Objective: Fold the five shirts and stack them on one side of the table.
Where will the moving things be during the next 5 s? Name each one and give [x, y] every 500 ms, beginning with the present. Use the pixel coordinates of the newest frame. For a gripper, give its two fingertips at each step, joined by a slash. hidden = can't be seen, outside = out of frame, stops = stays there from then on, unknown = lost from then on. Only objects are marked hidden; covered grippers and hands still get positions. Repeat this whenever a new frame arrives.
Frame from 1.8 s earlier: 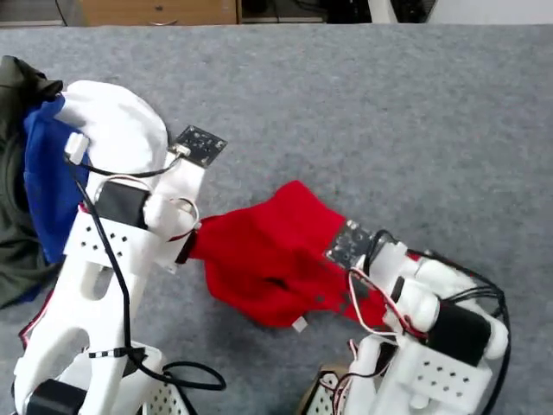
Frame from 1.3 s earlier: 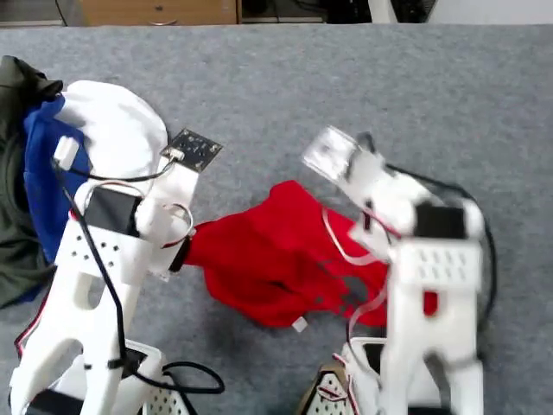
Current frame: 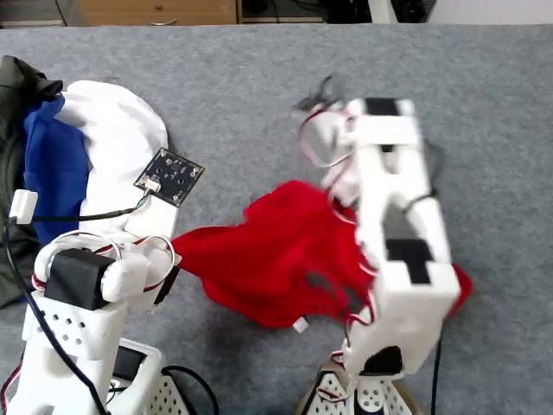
red t-shirt with dark print: [311, 263] [315, 258] [288, 255] [257, 255] [237, 257] [231, 257] [279, 252] [327, 246] [325, 260] [316, 263] [317, 265]
left gripper: [164, 246]/[169, 252] [173, 227]/[178, 232] [136, 209]/[141, 214] [95, 206]/[100, 211] [76, 216]/[81, 222] [72, 224]/[77, 229] [128, 221]/[134, 226] [184, 218]/[190, 223] [202, 223]/[215, 231] [175, 227]/[197, 240] [196, 257]/[213, 274]
right gripper: [341, 201]/[348, 195] [420, 175]/[441, 164] [361, 207]/[382, 196] [317, 226]/[336, 215] [295, 237]/[308, 228] [294, 240]/[302, 234] [373, 214]/[381, 209] [453, 188]/[460, 184] [460, 214]/[471, 211] [448, 227]/[466, 224] [414, 187]/[436, 182]

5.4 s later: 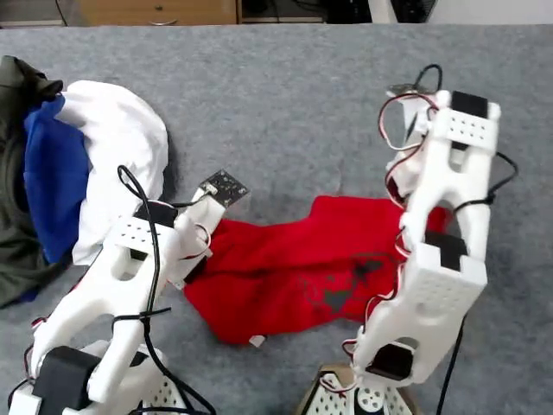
red t-shirt with dark print: [317, 265] [312, 267] [308, 266] [307, 257] [308, 247] [311, 259] [314, 277] stops
left gripper: [187, 263]/[203, 277] [171, 270]/[183, 280] [168, 270]/[175, 276] [167, 265]/[173, 270] [164, 259]/[170, 263] [161, 257]/[167, 261] [161, 257]/[167, 261] [158, 257]/[164, 261] [157, 257]/[163, 261] [157, 253]/[163, 258] [156, 249]/[162, 253]
right gripper: [396, 195]/[417, 192] [382, 219]/[396, 215] [380, 214]/[388, 211] [381, 194]/[387, 190] [381, 171]/[388, 168] [385, 249]/[392, 246] [395, 322]/[402, 319] [400, 277]/[413, 270] [376, 226]/[393, 218] [354, 204]/[373, 196] [349, 206]/[366, 198]

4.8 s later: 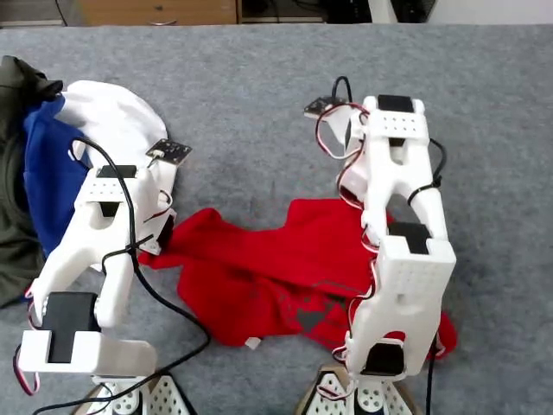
red t-shirt with dark print: [313, 277] [313, 277] [313, 277] [315, 267] [308, 244] [304, 233] [304, 233] [320, 252] [322, 258] stops
right gripper: [351, 205]/[370, 196] [347, 207]/[361, 201] [350, 206]/[357, 202] [348, 177]/[355, 174] [334, 131]/[340, 127] [339, 119]/[356, 111] [341, 182]/[356, 175] [379, 221]/[386, 218] [387, 219]/[398, 213] [364, 186]/[381, 176] [340, 171]/[357, 161]

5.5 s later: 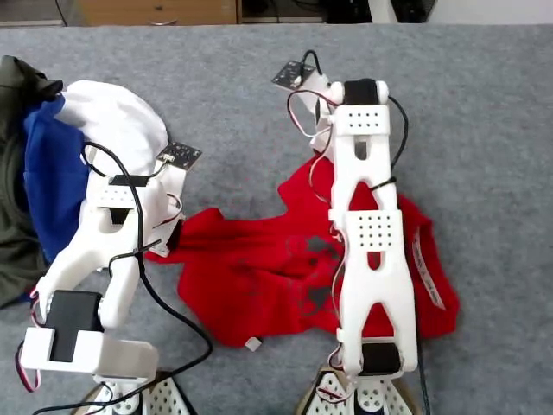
red t-shirt with dark print: [320, 258] [320, 258] [320, 258] [320, 258] [320, 258] [320, 258] [320, 258] [320, 258] [320, 258] [300, 206] [318, 149]
left gripper: [163, 248]/[169, 252] [164, 249]/[170, 253] [166, 247]/[172, 251] [167, 246]/[173, 251] [167, 246]/[173, 251] [167, 246]/[173, 251] [167, 246]/[173, 251] [167, 246]/[173, 251] [167, 246]/[173, 251] [157, 155]/[164, 159] [81, 105]/[92, 116]
right gripper: [316, 156]/[334, 147] [316, 157]/[334, 149] [317, 158]/[334, 149] [317, 159]/[335, 150] [318, 160]/[335, 151] [318, 157]/[335, 149] [317, 159]/[334, 151] [315, 165]/[331, 157] [316, 162]/[324, 157] [391, 67]/[399, 64] [516, 31]/[524, 33]

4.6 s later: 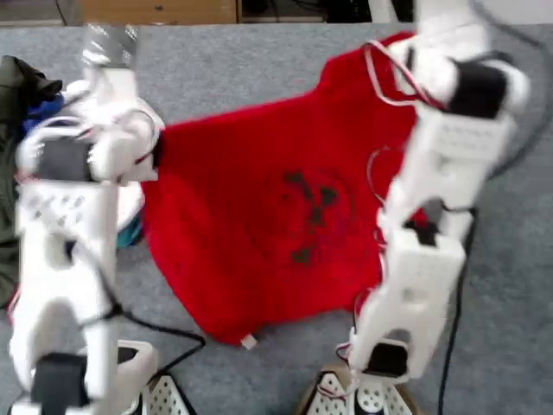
red t-shirt with dark print: [296, 194] [324, 138] [314, 202] [304, 266] [321, 233] [338, 199] [337, 220] [328, 266] [347, 177] [311, 156] [321, 129]
left gripper: [155, 132]/[162, 136] [62, 99]/[75, 111] [40, 164]/[53, 181] [17, 230]/[31, 251] [42, 191]/[57, 210] [68, 153]/[83, 169] [57, 163]/[73, 180] [41, 190]/[59, 211] [124, 96]/[137, 107] [164, 67]/[172, 73] [177, 24]/[186, 30]
right gripper: [410, 43]/[417, 41] [543, 28]/[551, 31] [546, 130]/[551, 137] [550, 232]/[551, 242] [550, 181]/[551, 191] [550, 131]/[551, 140] [550, 138]/[551, 147] [548, 216]/[551, 225] [541, 45]/[550, 48] [455, 22]/[462, 24] [485, 5]/[494, 8]

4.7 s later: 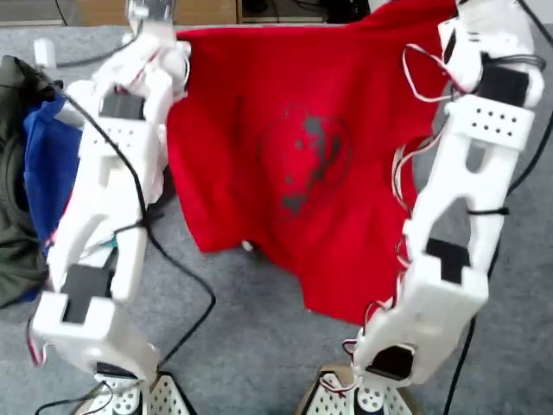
red t-shirt with dark print: [309, 142] [328, 121] [344, 134] [342, 164] [330, 205] [324, 220] [326, 190] [314, 163] [312, 139] [311, 128] [311, 126]
left gripper: [175, 38]/[183, 43] [179, 15]/[188, 21] [151, 33]/[163, 41] [104, 86]/[116, 96] [60, 146]/[74, 160] [70, 153]/[84, 167] [140, 92]/[151, 100] [166, 62]/[176, 68] [172, 32]/[181, 38] [181, 22]/[189, 27] [191, 24]/[199, 28]
right gripper: [456, 7]/[464, 9] [505, 4]/[513, 7] [527, 12]/[537, 16] [543, 65]/[548, 72] [549, 131]/[551, 140] [546, 148]/[551, 155] [515, 87]/[524, 91] [475, 48]/[484, 51] [470, 20]/[479, 23] [462, 10]/[470, 12] [450, 11]/[458, 13]

